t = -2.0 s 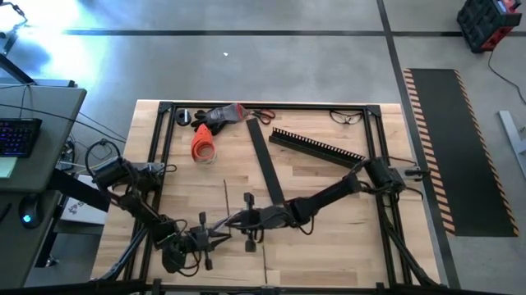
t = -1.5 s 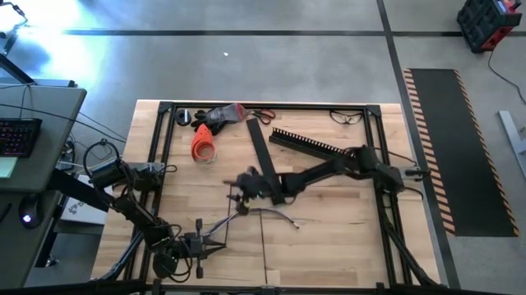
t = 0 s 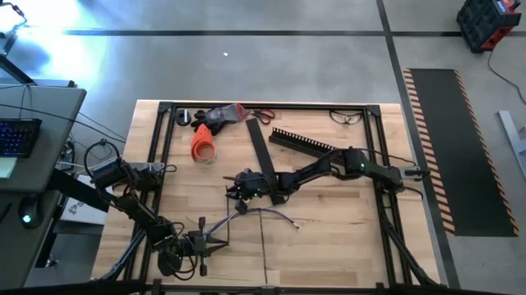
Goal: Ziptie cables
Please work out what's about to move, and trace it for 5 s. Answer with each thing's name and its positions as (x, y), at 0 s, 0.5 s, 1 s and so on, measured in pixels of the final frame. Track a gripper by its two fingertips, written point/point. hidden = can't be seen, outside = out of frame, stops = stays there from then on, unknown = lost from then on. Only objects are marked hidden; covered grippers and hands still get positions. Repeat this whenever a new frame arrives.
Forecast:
black zip tie: (228, 215) (229, 217) (229, 220) (228, 220) (226, 221) (224, 221) (221, 219) (219, 216) (219, 210) stops
robot's left gripper: (229, 243)/(229, 243) (230, 243)/(230, 243) (229, 240)/(229, 240) (231, 239)/(231, 239) (226, 235)/(226, 235) (223, 231)/(223, 231) (219, 231)/(219, 231) (216, 230)/(216, 230) stops
robot's right gripper: (228, 197)/(229, 193) (229, 195)/(229, 195) (228, 204)/(228, 204) (232, 215)/(232, 215) (226, 217)/(226, 217) (226, 216)/(226, 216) (221, 218)/(221, 218) (216, 217)/(216, 217) (215, 219)/(215, 219) (216, 210)/(216, 210) (216, 195)/(217, 187)

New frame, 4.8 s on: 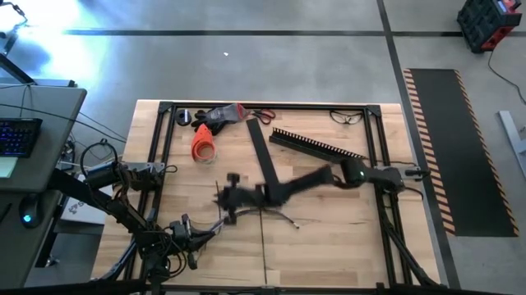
black zip tie: (219, 207) (219, 208) (219, 208) (224, 220) (221, 224) (220, 225) (223, 228) (222, 227) (221, 228) (222, 231) (222, 233)
robot's left gripper: (214, 234)/(214, 234) (214, 234)/(214, 234) (215, 234)/(215, 234) (215, 233)/(215, 233) (216, 233)/(216, 233) (216, 235)/(216, 235) (217, 238)/(217, 238) (217, 238)/(217, 238) (217, 241)/(217, 241) (217, 245)/(217, 245) (217, 245)/(217, 245)
robot's right gripper: (213, 200)/(213, 197) (214, 197)/(217, 185) (215, 200)/(216, 194) (214, 204)/(214, 204) (212, 207)/(212, 207) (215, 210)/(215, 210) (216, 220)/(216, 220) (214, 225)/(214, 225) (213, 223)/(213, 223) (214, 225)/(214, 225) (214, 229)/(214, 229)

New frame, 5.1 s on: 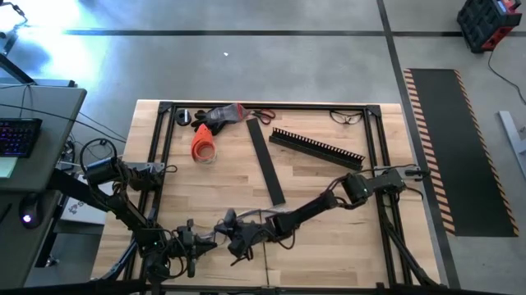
black zip tie: (222, 234) (222, 234) (223, 235) (224, 237) (226, 235) (228, 229) (230, 223) (232, 221) (232, 222) (229, 224) (229, 226)
robot's left gripper: (217, 245)/(217, 245) (218, 245)/(218, 245) (221, 246)/(221, 246) (221, 247)/(221, 247) (221, 246)/(221, 246) (216, 211)/(218, 215) (216, 195)/(220, 201) (221, 201)/(221, 202) (224, 202)/(224, 202) stops
robot's right gripper: (214, 228)/(214, 228) (215, 226)/(215, 226) (215, 226)/(215, 226) (216, 231)/(216, 231) (214, 229)/(214, 229) (215, 200)/(215, 200) (216, 203)/(216, 203) (214, 203)/(214, 203) (220, 202)/(221, 193) (240, 208)/(242, 195) (243, 243)/(242, 228)

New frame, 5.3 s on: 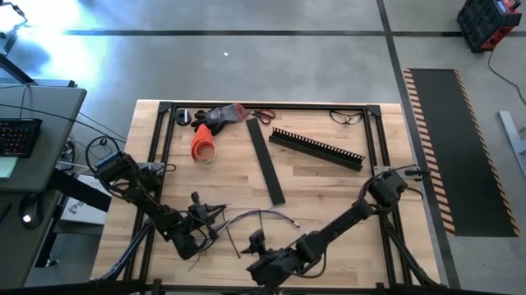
robot's right gripper: (246, 268)/(241, 253) (226, 257)/(226, 240) (234, 239)/(233, 224) (221, 216)/(223, 204) (220, 208)/(220, 208) (220, 207)/(220, 207) (220, 209)/(220, 209) (223, 207)/(224, 202) (219, 210)/(219, 209) stops

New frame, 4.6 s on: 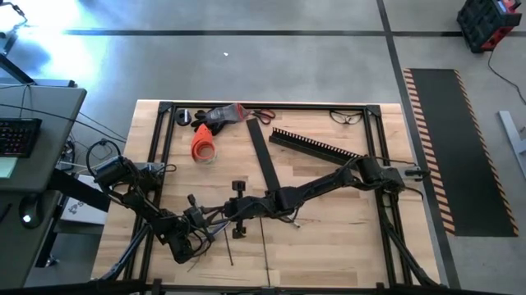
robot's right gripper: (218, 209)/(218, 209) (219, 210)/(219, 210) (217, 209)/(217, 209) (220, 207)/(220, 207) (220, 207)/(220, 207) (236, 255)/(234, 253) (233, 267)/(226, 262) (233, 263)/(225, 259) (227, 263)/(222, 260) (222, 266)/(222, 266) (222, 262)/(222, 262)

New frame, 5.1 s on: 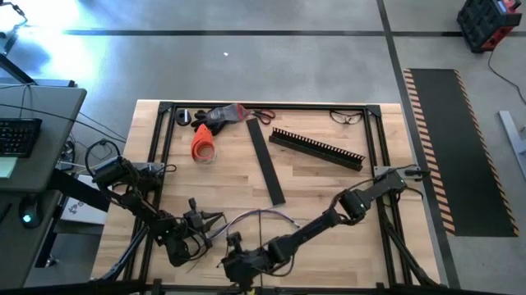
black zip tie: (227, 239) (230, 242) (230, 244) (227, 245) (227, 247) (229, 245) (231, 242) (236, 240) (243, 238) (241, 238) (238, 240)
robot's left gripper: (223, 213)/(223, 213) (225, 218)/(225, 218) (228, 219)/(228, 219) (228, 220)/(228, 220) (228, 220)/(228, 220) (230, 219)/(230, 219) (231, 219)/(231, 219) (230, 221)/(230, 221) (231, 222)/(231, 222) stops
robot's right gripper: (221, 261)/(221, 261) (231, 252)/(231, 252) (231, 252)/(231, 252) (224, 266)/(224, 266) (228, 276)/(226, 272) (227, 278)/(222, 272) (221, 271)/(221, 271) (223, 266)/(223, 266) (238, 255)/(238, 255) (240, 249)/(240, 249) (229, 244)/(229, 244)

